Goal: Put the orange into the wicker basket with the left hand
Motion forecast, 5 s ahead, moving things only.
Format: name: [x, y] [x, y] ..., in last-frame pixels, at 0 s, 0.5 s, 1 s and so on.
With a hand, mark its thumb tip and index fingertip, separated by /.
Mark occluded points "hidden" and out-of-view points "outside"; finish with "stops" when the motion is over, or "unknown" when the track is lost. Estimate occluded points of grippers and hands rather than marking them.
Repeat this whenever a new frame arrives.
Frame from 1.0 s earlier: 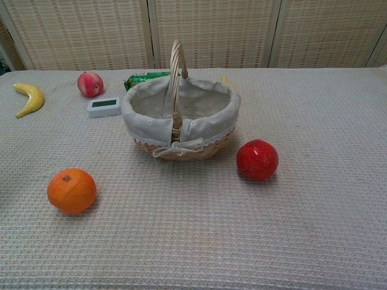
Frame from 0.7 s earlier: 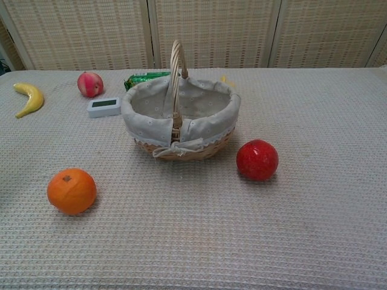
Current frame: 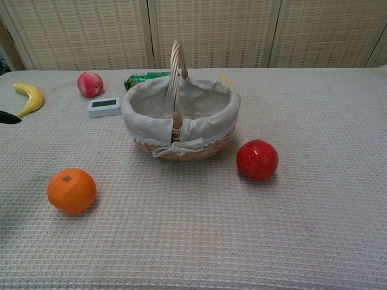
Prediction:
orange: [72, 191] [72, 191] [72, 191] [67, 198] [65, 200] [64, 194] [55, 134] [92, 64] [145, 58] [176, 80] [173, 100]
wicker basket with cloth lining: [181, 115] [181, 115] [181, 115] [181, 115] [181, 115] [181, 115] [181, 115] [181, 115] [185, 115] [188, 117] [186, 120]
left robot hand: [0, 184]/[21, 121] [18, 186]/[64, 124] [71, 190]/[108, 126] [80, 208]/[114, 149] [82, 215]/[111, 168] [83, 212]/[98, 186] [78, 153]/[90, 131] [115, 87]/[126, 64] [166, 80]/[173, 59] [195, 100]/[197, 74] [191, 120]/[206, 72]

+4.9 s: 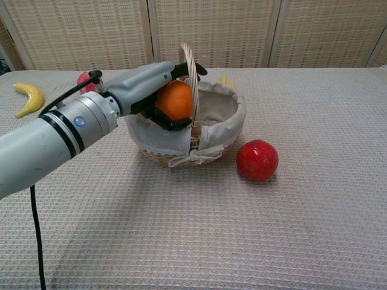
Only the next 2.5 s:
orange: [174, 100] [171, 100] [166, 128] [165, 134] stops
left robot hand: [192, 120]/[207, 73] [187, 120]/[204, 68] [181, 118]/[198, 68] [145, 91]/[157, 78] [65, 95]/[76, 95] [2, 112]/[15, 108]

